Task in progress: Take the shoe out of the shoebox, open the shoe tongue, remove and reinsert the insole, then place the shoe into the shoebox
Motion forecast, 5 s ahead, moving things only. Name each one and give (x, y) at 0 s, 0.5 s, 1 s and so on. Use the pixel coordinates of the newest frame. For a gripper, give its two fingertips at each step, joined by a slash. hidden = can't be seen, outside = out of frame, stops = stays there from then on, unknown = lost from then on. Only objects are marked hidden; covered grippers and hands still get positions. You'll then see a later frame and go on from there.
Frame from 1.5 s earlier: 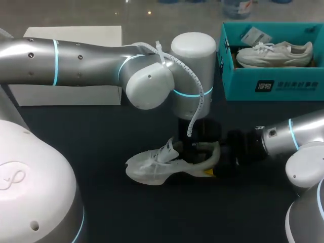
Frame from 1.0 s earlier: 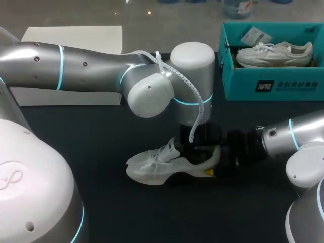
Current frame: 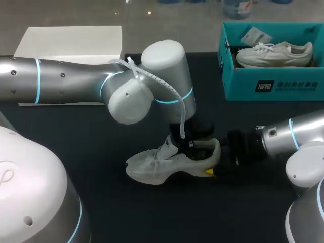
blue and black insole: (175, 161) (176, 159) (177, 158) (178, 157) (178, 157) (178, 157) (183, 152) (192, 141) (198, 131) (197, 126) (196, 122)
robot's left gripper: (192, 159)/(192, 160) (190, 152)/(190, 153) (195, 149)/(195, 149) (198, 150)/(199, 157) (196, 152)/(196, 160) (196, 156)/(196, 157) (196, 149)/(197, 150) (202, 132)/(202, 133) (202, 116)/(202, 116) (201, 117)/(201, 117) (197, 104)/(197, 104)

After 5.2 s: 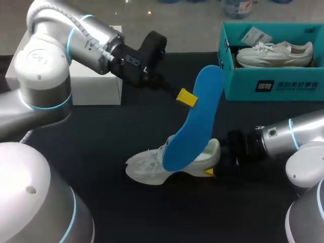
blue and black insole: (195, 120) (200, 121) (203, 116) (201, 113) (197, 113) stops
robot's left gripper: (195, 102)/(195, 102) (198, 98)/(198, 98) (195, 90)/(195, 90) (191, 86)/(191, 86) (187, 86)/(186, 86) stops
robot's right gripper: (205, 172)/(205, 152) (205, 172)/(205, 152) (205, 172)/(205, 152) (205, 172)/(205, 152) (205, 172)/(205, 152) (211, 171)/(210, 149) (213, 161)/(214, 142) (211, 159)/(213, 139) stops

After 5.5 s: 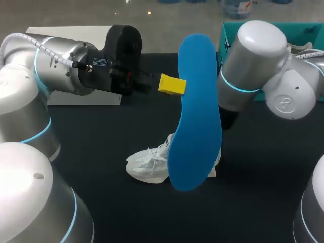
white sneaker: (173, 161) (173, 161) (172, 159) (172, 150) (177, 136) (179, 131) (178, 133) (178, 136) stops
robot's right gripper: (206, 154)/(208, 132) (190, 149)/(190, 127) (185, 147)/(185, 140) (183, 138)/(183, 137) (186, 135)/(187, 135) (188, 135)/(189, 135) (186, 132)/(187, 132) (187, 136)/(188, 136) (183, 134)/(191, 136) (186, 129)/(207, 133) (192, 106)/(209, 118)

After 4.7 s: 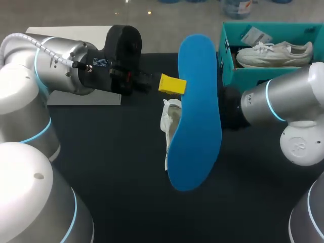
blue and black insole: (196, 114) (196, 114) (196, 114) (196, 110) (196, 99) (196, 90) (198, 82) (198, 76) (197, 75) (196, 76) (201, 80)
robot's left gripper: (185, 88)/(184, 87) (185, 88)/(184, 87) (185, 88)/(184, 87) (185, 88)/(184, 87) (185, 88)/(185, 87) (183, 72)/(183, 72) (186, 70)/(186, 71) (187, 74)/(187, 76) (184, 74)/(183, 75) (183, 83)/(183, 84) (193, 87)/(192, 88)
robot's right gripper: (187, 124)/(207, 131) (198, 95)/(211, 111) (223, 73)/(221, 95) (224, 57)/(221, 79) (222, 53)/(218, 76) (222, 53)/(218, 76) (222, 53)/(219, 75) (222, 53)/(218, 76) (222, 53)/(218, 75) (221, 51)/(219, 74) (210, 49)/(210, 69)

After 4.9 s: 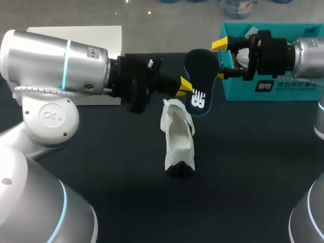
blue and black insole: (201, 82) (203, 75) (204, 78) (201, 80) (198, 80) (194, 81) (192, 82) (194, 82) (196, 81) (199, 80) (201, 79)
robot's left gripper: (190, 88)/(190, 89) (196, 82)/(196, 83) (196, 80)/(189, 89) (193, 54)/(170, 74) (196, 48)/(168, 67) (201, 46)/(168, 58) (209, 45)/(175, 50) (213, 47)/(179, 50) (217, 44)/(183, 51) (201, 44)/(171, 58) (195, 42)/(173, 61)
robot's right gripper: (212, 47)/(211, 70) (209, 60)/(209, 66) (210, 65)/(210, 66) (206, 69)/(206, 70) (202, 68)/(202, 69) (197, 69)/(198, 71) (196, 70)/(196, 71) (197, 70)/(197, 72) (198, 69)/(198, 70) (204, 68)/(204, 69) (206, 66)/(206, 67)

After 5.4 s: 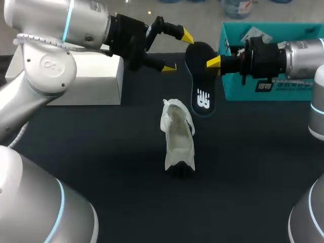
blue and black insole: (201, 78) (202, 71) (198, 68) (198, 72) (197, 72) (194, 77) (191, 80) (191, 81) (192, 83) (193, 83) (193, 92)
robot's left gripper: (192, 42)/(176, 66) (194, 48)/(185, 66) (198, 56)/(195, 65) (198, 57)/(196, 64) (197, 60)/(197, 62) (193, 64)/(193, 66) (189, 68)/(189, 70) (189, 69)/(188, 71) (189, 71)/(189, 73) stops
robot's right gripper: (207, 66)/(207, 67) (208, 58)/(208, 59) (202, 57)/(202, 58) (202, 59)/(202, 60) (202, 59)/(202, 60) (217, 65)/(219, 82) (226, 65)/(229, 89) (240, 89)/(248, 111) (272, 93)/(284, 114) (280, 92)/(293, 114) (280, 92)/(293, 114)

